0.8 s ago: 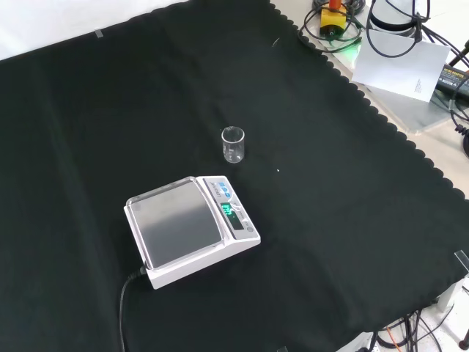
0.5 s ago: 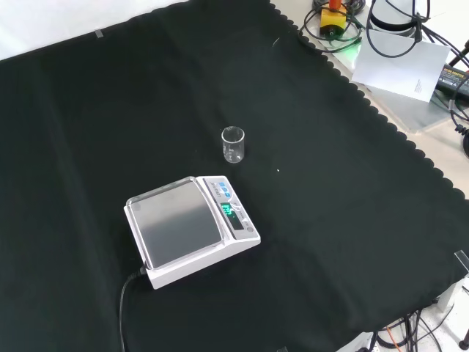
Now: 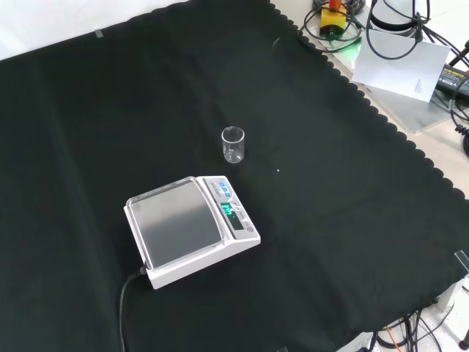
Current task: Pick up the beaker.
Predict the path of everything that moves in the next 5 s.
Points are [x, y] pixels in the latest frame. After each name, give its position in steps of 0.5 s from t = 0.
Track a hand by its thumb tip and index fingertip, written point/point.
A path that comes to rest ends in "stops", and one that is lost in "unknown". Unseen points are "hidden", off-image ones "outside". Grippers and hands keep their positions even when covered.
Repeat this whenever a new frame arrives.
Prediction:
white five-fingered robot hand: outside outside [258, 37]/[196, 17] [251, 68]/[191, 53] [251, 87]/[193, 77] [251, 107]/[195, 101] [253, 116]/[200, 112] [255, 126]/[203, 124] [257, 137]/[205, 137] [262, 142]/[210, 144] [264, 145]/[211, 148]

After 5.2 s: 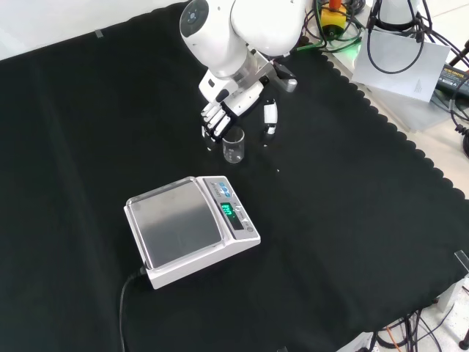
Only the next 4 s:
small glass beaker: [233, 144] [233, 144] [233, 144] [233, 145] [230, 145] [228, 137] [227, 125] [227, 111] [226, 97]
white five-fingered robot hand: [264, 147]/[210, 150] [259, 150]/[209, 156] [253, 150]/[211, 158] [246, 149]/[216, 157] [244, 150]/[221, 154] [242, 142]/[219, 148] [242, 130]/[218, 137] [243, 116]/[217, 123] [243, 102]/[216, 108]

